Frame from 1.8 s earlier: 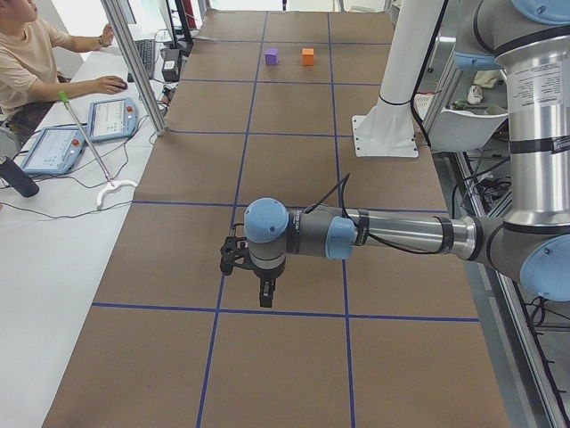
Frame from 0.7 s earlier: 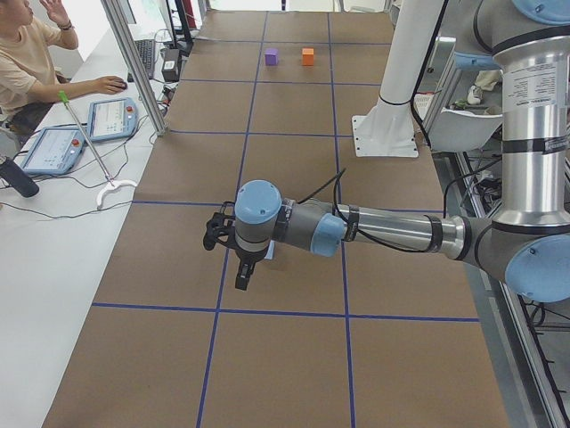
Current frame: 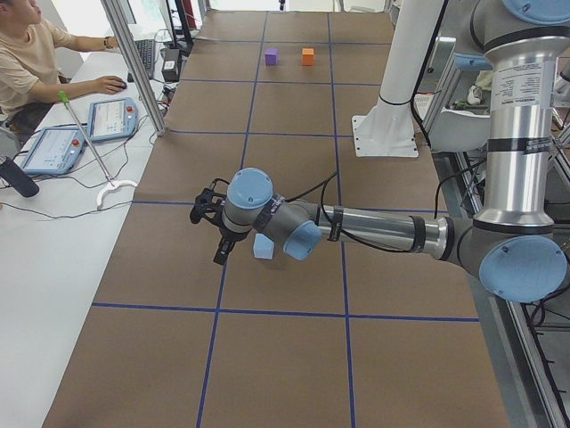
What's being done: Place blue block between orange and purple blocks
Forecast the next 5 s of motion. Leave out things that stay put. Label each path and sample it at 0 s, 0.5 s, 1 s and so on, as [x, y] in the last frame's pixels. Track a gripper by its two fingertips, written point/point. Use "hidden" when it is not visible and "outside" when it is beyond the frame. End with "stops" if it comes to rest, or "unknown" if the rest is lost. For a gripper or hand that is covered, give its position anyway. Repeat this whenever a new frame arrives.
light blue block: [264, 246] [264, 246] [264, 246] [264, 246] [264, 246] [264, 246] [260, 236] [251, 196] [260, 150] [267, 124] [271, 126]
robot's left gripper: [221, 258]/[234, 231] [236, 245]/[247, 220] [248, 244]/[256, 221] [253, 254]/[260, 232] [256, 255]/[262, 233] [261, 254]/[267, 234] [259, 247]/[263, 234] [245, 195]/[249, 183] [258, 144]/[260, 134] [268, 126]/[269, 118] [272, 132]/[273, 122]

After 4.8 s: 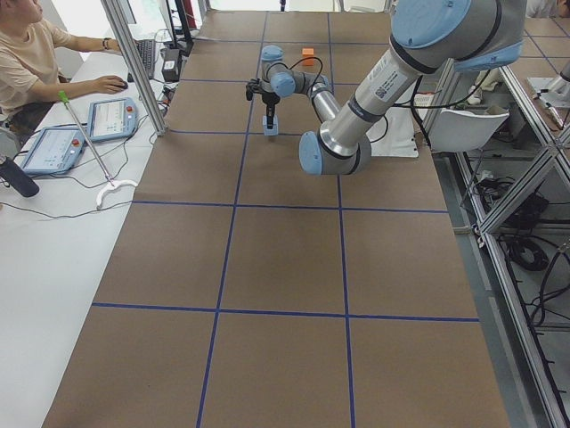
robot's left gripper: [271, 130]/[271, 122] [271, 125]/[273, 112] [255, 121]/[261, 106] [229, 162]/[240, 146] [220, 238]/[236, 218] [230, 302]/[244, 272] [240, 312]/[253, 281] [240, 310]/[253, 278] stops
robot's right gripper: [281, 11]/[280, 4] [280, 11]/[279, 3] [269, 7]/outside [260, 9]/[257, 1] [254, 16]/[249, 12] [248, 36]/[247, 31] [258, 77]/[260, 67] [261, 107]/[263, 94] [264, 123]/[266, 109] [267, 130]/[269, 116] [271, 132]/[272, 119]

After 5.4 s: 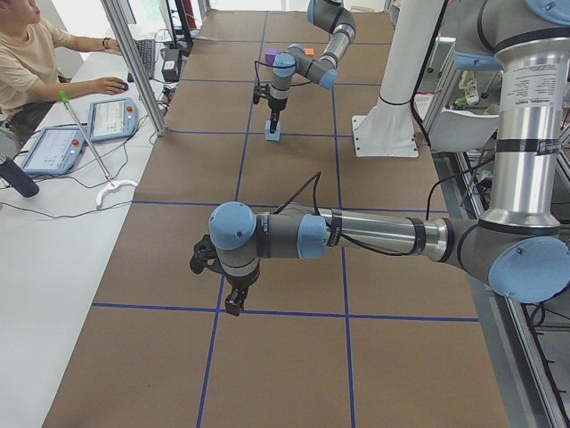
light blue block: [273, 130] [260, 113] [261, 80] [269, 63] [279, 51] [284, 50] [288, 50] [288, 53] stops
robot's right gripper: [270, 131]/[271, 122] [259, 113]/[260, 106] [259, 78]/[259, 71] [267, 59]/[267, 53] [278, 50]/[278, 44] [285, 47]/[285, 42] [286, 50]/[285, 44] [284, 52]/[284, 45] [284, 52]/[283, 41] [279, 39]/[277, 30] [278, 18]/[275, 9]

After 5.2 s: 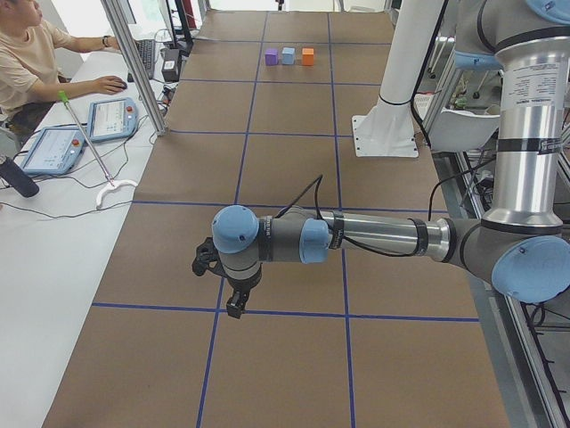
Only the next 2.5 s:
robot's left gripper: [241, 311]/[255, 279] [246, 314]/[259, 282] [248, 317]/[261, 285] [250, 320]/[263, 288] [253, 322]/[265, 290] [255, 323]/[267, 291]

